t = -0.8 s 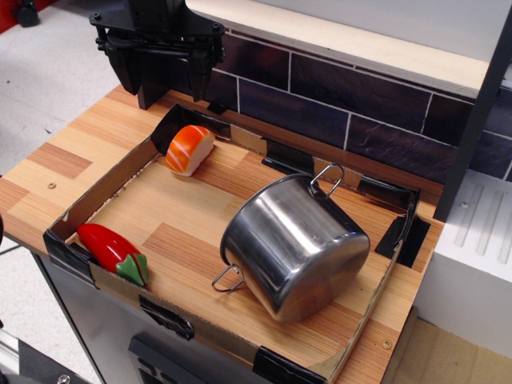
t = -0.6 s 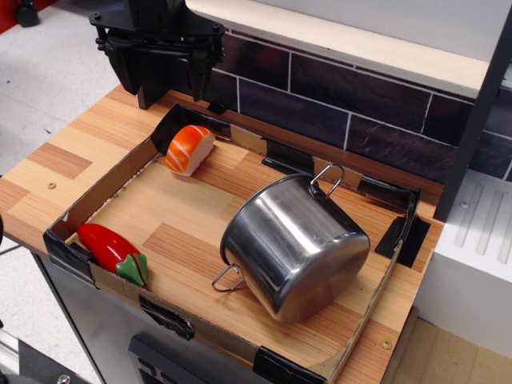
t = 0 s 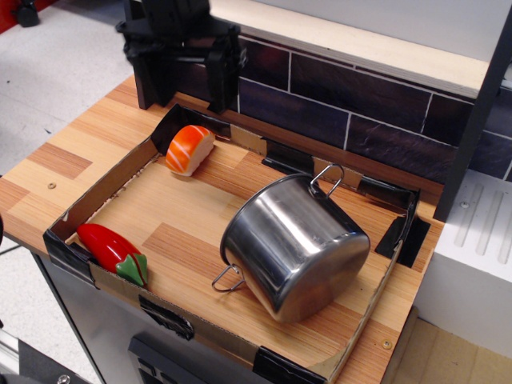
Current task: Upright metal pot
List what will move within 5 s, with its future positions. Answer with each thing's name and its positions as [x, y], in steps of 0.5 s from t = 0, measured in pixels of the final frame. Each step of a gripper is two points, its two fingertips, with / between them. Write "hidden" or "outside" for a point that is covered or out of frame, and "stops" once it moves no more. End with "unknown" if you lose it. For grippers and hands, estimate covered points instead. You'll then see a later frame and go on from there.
metal pot: [294, 246] [294, 246] [294, 246] [293, 247] [278, 250] [252, 235] [243, 206] [249, 189] [256, 181] [255, 203] [252, 200]
black robot gripper: [162, 106]/[220, 111] [202, 108]/[256, 109] [249, 174]/[301, 182] [275, 200]/[330, 212] [295, 205]/[330, 215] [299, 197]/[309, 204] [293, 177]/[303, 184] [294, 165]/[304, 171] [290, 158]/[299, 162] [290, 187]/[325, 204] [285, 164]/[354, 190]

